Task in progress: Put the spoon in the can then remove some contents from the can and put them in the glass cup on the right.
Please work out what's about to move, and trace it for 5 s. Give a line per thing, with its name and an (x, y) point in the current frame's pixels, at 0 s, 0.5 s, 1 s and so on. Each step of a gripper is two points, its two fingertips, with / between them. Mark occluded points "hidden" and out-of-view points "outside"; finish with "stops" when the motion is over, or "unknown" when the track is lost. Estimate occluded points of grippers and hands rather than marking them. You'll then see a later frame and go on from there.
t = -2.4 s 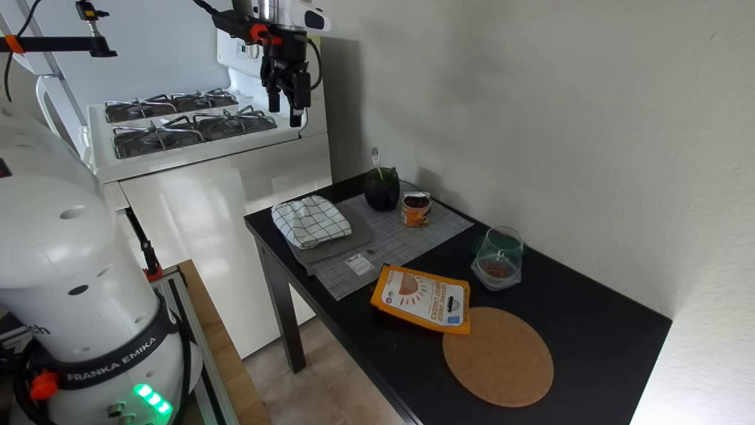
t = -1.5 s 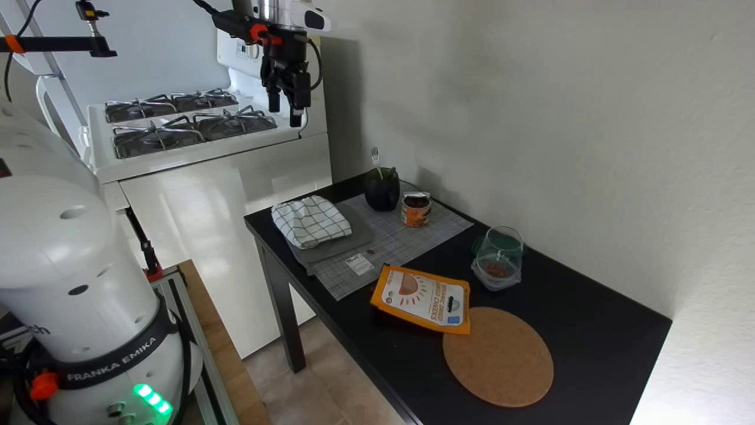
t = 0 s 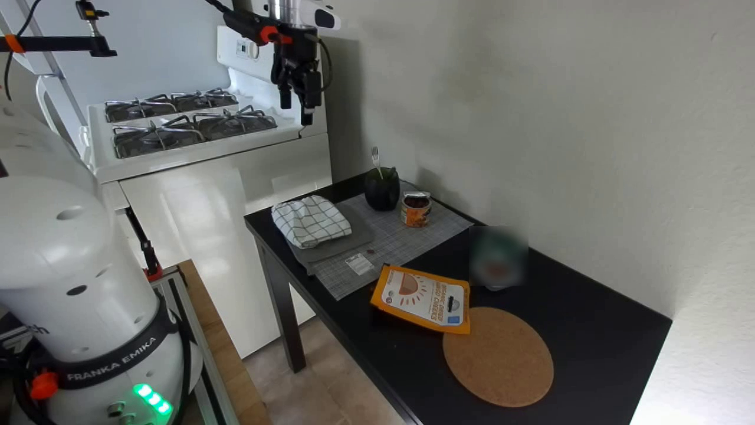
gripper: (308, 125)/(288, 110) (357, 133)/(334, 113) (368, 135)/(346, 114) (386, 147)/(371, 123) (392, 173)/(382, 148) (395, 174)/(384, 149) (390, 173)/(378, 149) (398, 179)/(388, 156) (392, 183)/(384, 165) (396, 181)/(389, 165) (394, 178)/(391, 170)

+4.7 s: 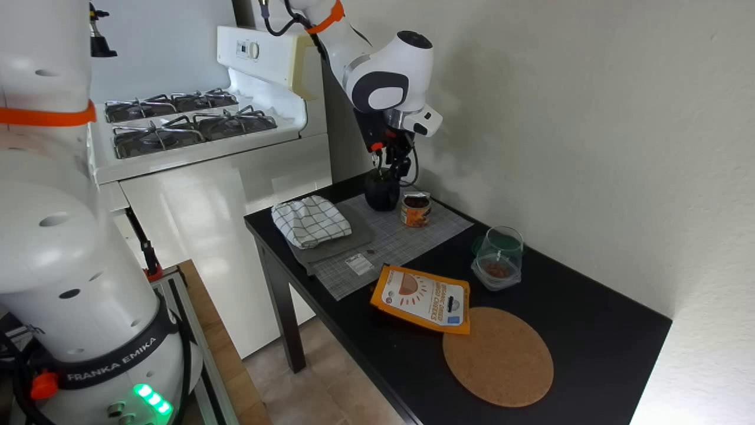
metal spoon: (385, 181) (385, 180) (383, 175) (385, 144) (392, 146) (397, 151) (403, 156) (414, 170) (426, 189) stops
gripper: (396, 181)/(389, 165) (393, 176)/(392, 173) (388, 170)/(387, 168) (393, 130)/(392, 128) (406, 126)/(404, 124) (411, 141)/(409, 139) (420, 150)/(418, 147) (425, 157)/(424, 155) (445, 182)/(443, 179) (437, 180)/(435, 178) (438, 171)/(436, 170)

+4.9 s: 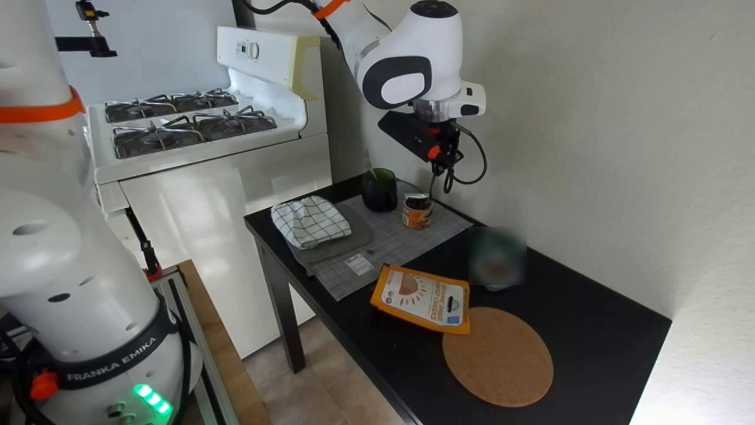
metal spoon: (428, 192) (420, 189) (423, 178) (425, 179) (421, 188) (416, 195) stops
gripper: (439, 174)/(437, 172) (426, 169)/(423, 168) (427, 156)/(424, 155) (427, 155)/(425, 155) (425, 166)/(422, 166) (422, 174)/(419, 173) (411, 181)/(409, 180) (428, 185)/(426, 183) (430, 190)/(428, 187) (436, 188)/(434, 186) (423, 192)/(421, 189)

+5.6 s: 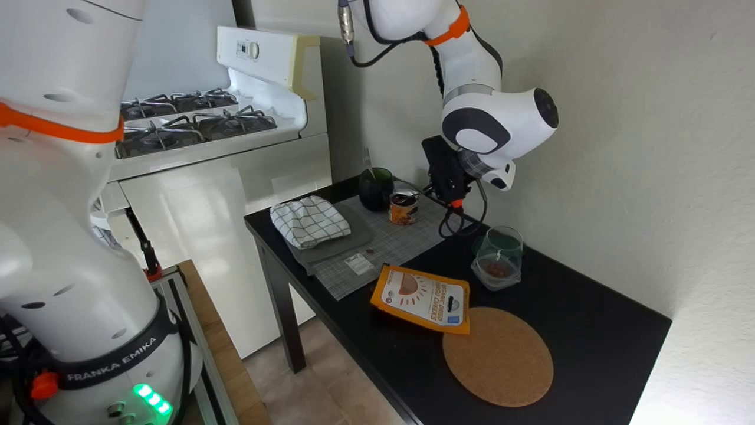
metal spoon: (414, 195) (416, 196) (415, 195) (416, 196) (416, 196) (415, 195) (413, 195) (414, 194) (415, 193) (413, 187) (410, 177)
gripper: (427, 196)/(426, 193) (432, 197)/(431, 194) (431, 195)/(430, 192) (430, 197)/(428, 194) (430, 197)/(429, 194) (430, 196)/(428, 194) (429, 194)/(428, 191) (435, 195)/(433, 192) (435, 193)/(434, 190) (434, 189)/(433, 187) (431, 180)/(429, 178)

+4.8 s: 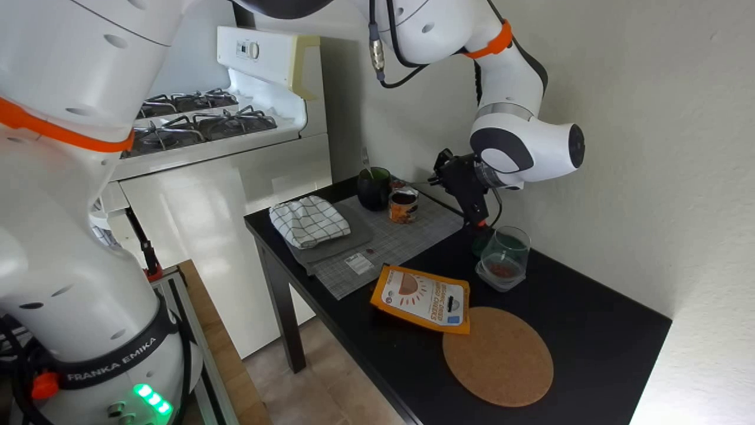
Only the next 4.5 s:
metal spoon: (412, 183) (408, 169) (399, 152) (409, 139) (432, 143) (448, 149) (492, 173) (525, 195) (530, 210) (533, 220)
gripper: (431, 185)/(430, 182) (429, 171)/(428, 169) (420, 156)/(419, 153) (430, 145)/(429, 142) (447, 149)/(446, 145) (465, 158)/(464, 154) (522, 182)/(522, 177) (548, 211)/(547, 205) (552, 225)/(552, 220) (557, 240)/(558, 235)

